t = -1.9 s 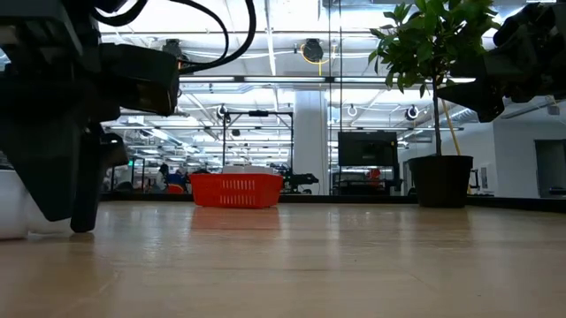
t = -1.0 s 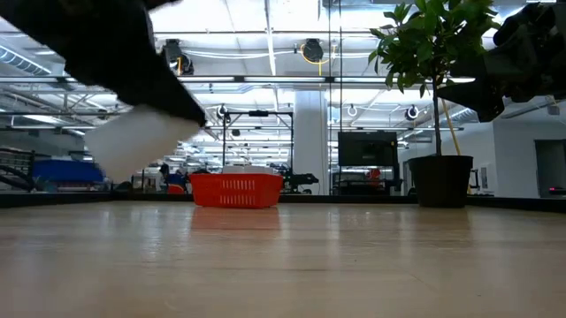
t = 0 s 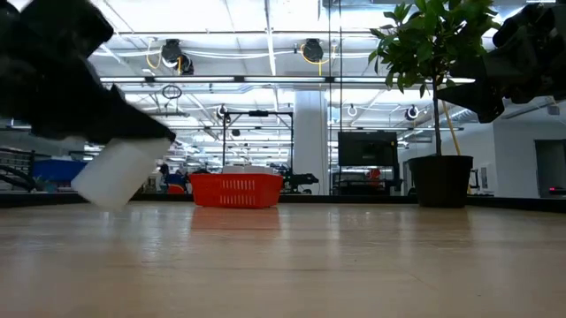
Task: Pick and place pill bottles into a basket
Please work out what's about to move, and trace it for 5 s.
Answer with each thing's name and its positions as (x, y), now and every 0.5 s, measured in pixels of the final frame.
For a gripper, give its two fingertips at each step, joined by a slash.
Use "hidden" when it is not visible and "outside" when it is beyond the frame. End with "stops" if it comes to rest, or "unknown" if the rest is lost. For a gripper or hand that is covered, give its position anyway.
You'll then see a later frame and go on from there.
white pill bottle: (121, 170) (141, 143) (169, 108) (216, 64) (251, 29) (266, 11) (267, 7) (273, 31) (284, 71) (293, 94) (293, 92)
robot's left gripper: (175, 134)/(168, 129) (178, 125)/(170, 118) (204, 80)/(198, 67) (240, 39)/(236, 19) outside outside outside outside (285, 51)/(284, 27) (294, 71)/(296, 35) (290, 80)/(293, 53)
robot's right gripper: (450, 82)/(438, 99) (451, 83)/(437, 98) (472, 5)/(442, 38) outside/(433, 32) (362, 14)/(351, 49) outside/(283, 43) outside/(256, 38) (254, 11)/(255, 31) (278, 88)/(279, 100) (298, 119)/(296, 129) (293, 106)/(291, 117)

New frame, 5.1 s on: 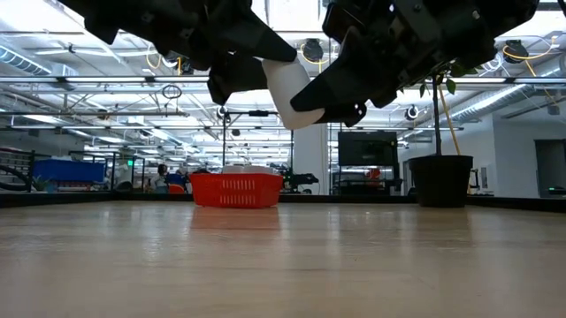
white pill bottle: (293, 91) (285, 98) (251, 117) (235, 132) (219, 146) (213, 165) (211, 179) (211, 181) stops
robot's left gripper: (291, 79)/(293, 54) (288, 81)/(289, 62) (254, 104)/(257, 94) (227, 129)/(236, 129) (217, 135)/(226, 137) (220, 152)/(230, 151) (213, 167)/(223, 165) (213, 170)/(225, 166) (218, 120)/(221, 117) (184, 43)/(184, 43) (130, 25)/(129, 25)
robot's right gripper: (294, 106)/(291, 117) (289, 109)/(289, 121) (301, 127)/(300, 141) (309, 136)/(305, 147) (309, 136)/(306, 148) (309, 135)/(305, 147) (312, 139)/(308, 150) (311, 137)/(308, 150) (329, 117)/(325, 124) (378, 57)/(378, 57) (441, 31)/(441, 31)

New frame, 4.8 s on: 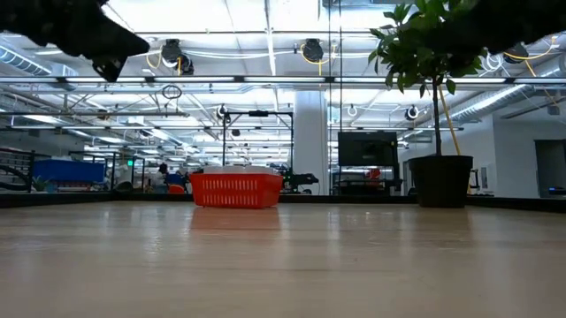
robot's left gripper: (150, 44)/(150, 44) (126, 41)/(126, 41) (117, 63)/(117, 63) (125, 72)/(122, 69) stops
robot's right gripper: (416, 31)/(416, 31) (456, 35)/(456, 35) (456, 51)/(456, 51) (449, 76)/(449, 76) stops

